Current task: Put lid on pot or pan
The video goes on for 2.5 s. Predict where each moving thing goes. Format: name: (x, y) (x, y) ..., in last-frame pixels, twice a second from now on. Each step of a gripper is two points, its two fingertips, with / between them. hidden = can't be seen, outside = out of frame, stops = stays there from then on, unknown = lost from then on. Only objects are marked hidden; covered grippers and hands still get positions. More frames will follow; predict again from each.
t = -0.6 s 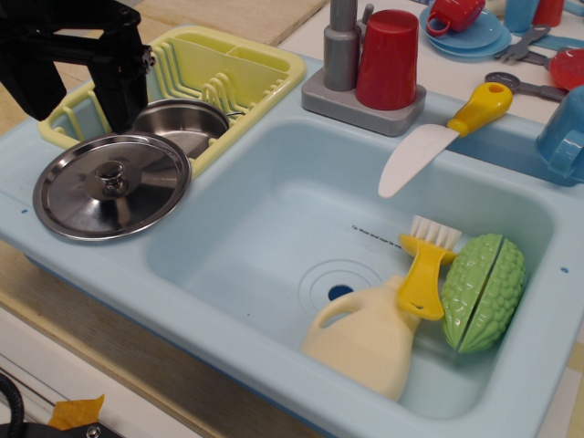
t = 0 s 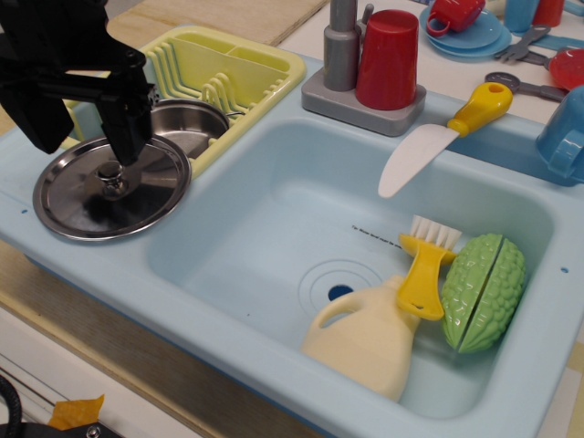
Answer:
steel pot lid: (112, 187) (112, 187) (110, 183) (112, 164) (147, 117) (168, 100)
black robot gripper: (52, 150)/(127, 162) (70, 180)/(128, 186) (96, 192)/(110, 192) (101, 173)/(115, 173) (136, 125)/(150, 126) (157, 109)/(170, 109)

